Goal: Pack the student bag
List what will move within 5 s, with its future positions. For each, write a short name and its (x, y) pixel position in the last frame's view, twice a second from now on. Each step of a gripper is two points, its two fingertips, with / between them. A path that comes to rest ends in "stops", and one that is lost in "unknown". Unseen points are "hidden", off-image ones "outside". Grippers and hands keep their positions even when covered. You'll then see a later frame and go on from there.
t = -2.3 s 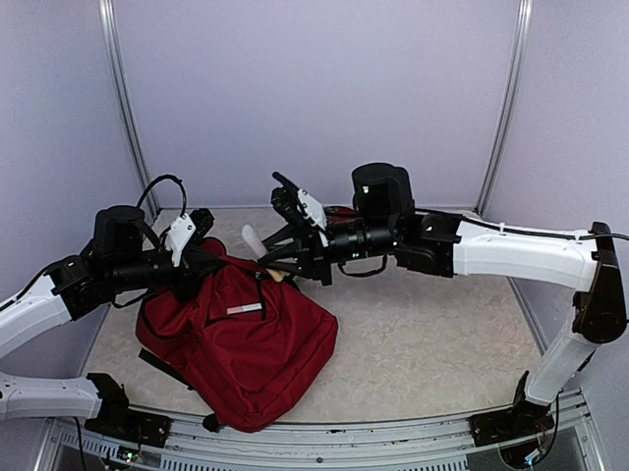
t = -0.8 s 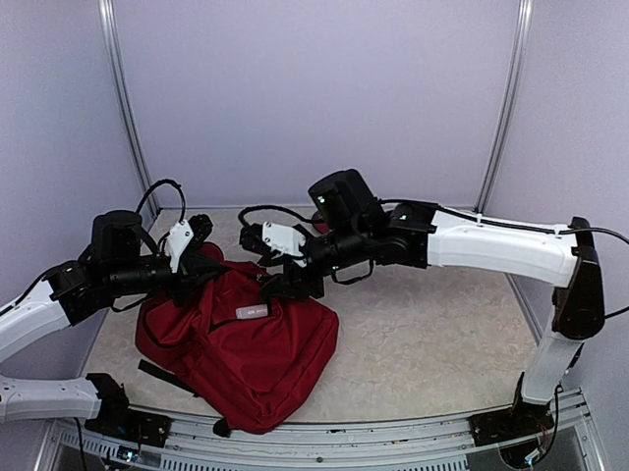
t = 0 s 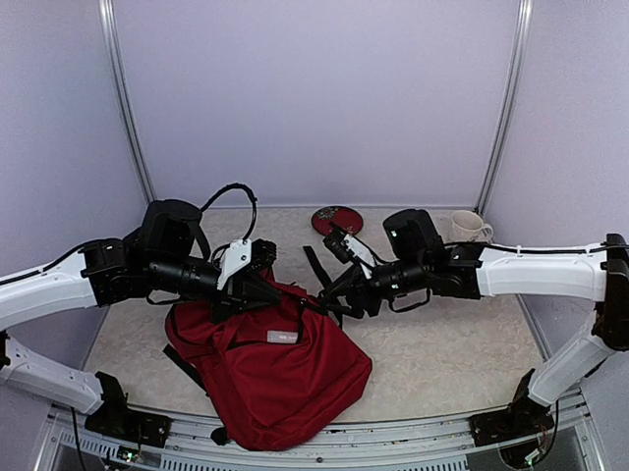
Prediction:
red backpack: (268, 358) (269, 355) (269, 351) (247, 343) stops
robot's left gripper: (279, 295)/(279, 301) (254, 250)/(271, 281) (225, 324)/(255, 339) (213, 277)/(244, 290) (274, 306)/(293, 327) (271, 330)/(294, 346) (275, 325)/(294, 335) (285, 335)/(285, 335) (279, 331)/(279, 331) (267, 330)/(268, 331) (261, 328)/(264, 329)
robot's right gripper: (320, 306)/(327, 293) (341, 334)/(347, 318) (328, 346)/(328, 345) (309, 408)/(310, 398) (318, 367)/(326, 356) (313, 355)/(323, 346) (310, 357)/(320, 348) (301, 357)/(310, 347) (285, 352)/(297, 341) (283, 346)/(283, 346) (291, 346)/(291, 346)

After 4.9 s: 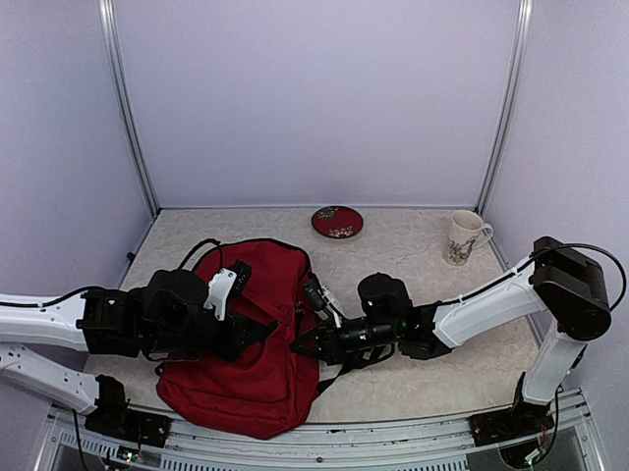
red backpack: (245, 340) (245, 340) (245, 340) (246, 340) (248, 339) (259, 338) (318, 336) (331, 335) (334, 334) (333, 332) (324, 322)
robot's left gripper: (261, 328)/(264, 329) (261, 333)/(268, 337) (274, 340)/(274, 340) (257, 327)/(257, 327) (258, 328)/(258, 328) (244, 324)/(244, 325) (242, 318)/(242, 318) (256, 342)/(256, 342) (257, 348)/(273, 367) (243, 275)/(270, 282) (251, 296)/(252, 296)
robot's right gripper: (291, 346)/(291, 346) (291, 347)/(291, 347) (292, 347)/(292, 347) (301, 346)/(304, 341) (268, 336)/(281, 322) (300, 323)/(300, 323) (377, 307)/(377, 307) (379, 300)/(379, 300) (394, 281)/(402, 279) (403, 318)/(418, 312) (396, 337)/(396, 337)

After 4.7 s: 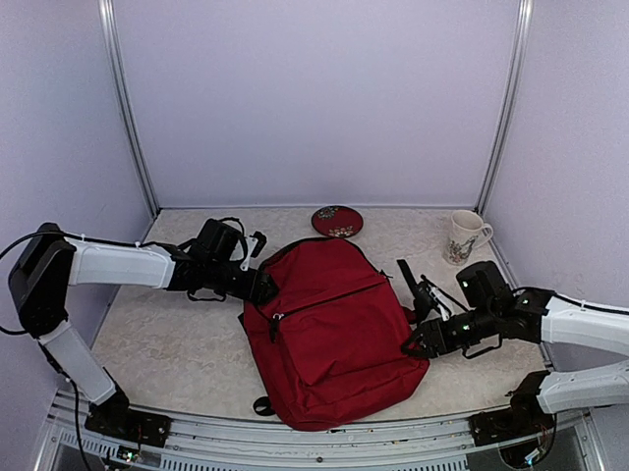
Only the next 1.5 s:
red backpack: (333, 332) (319, 315) (309, 304) (309, 305)
robot's left gripper: (253, 285)/(276, 291) (234, 308)/(235, 308) (215, 318)/(235, 320) (161, 214)/(197, 209)
robot's right gripper: (401, 349)/(412, 346) (390, 294)/(390, 294) (373, 234)/(394, 230) (463, 204)/(491, 209)

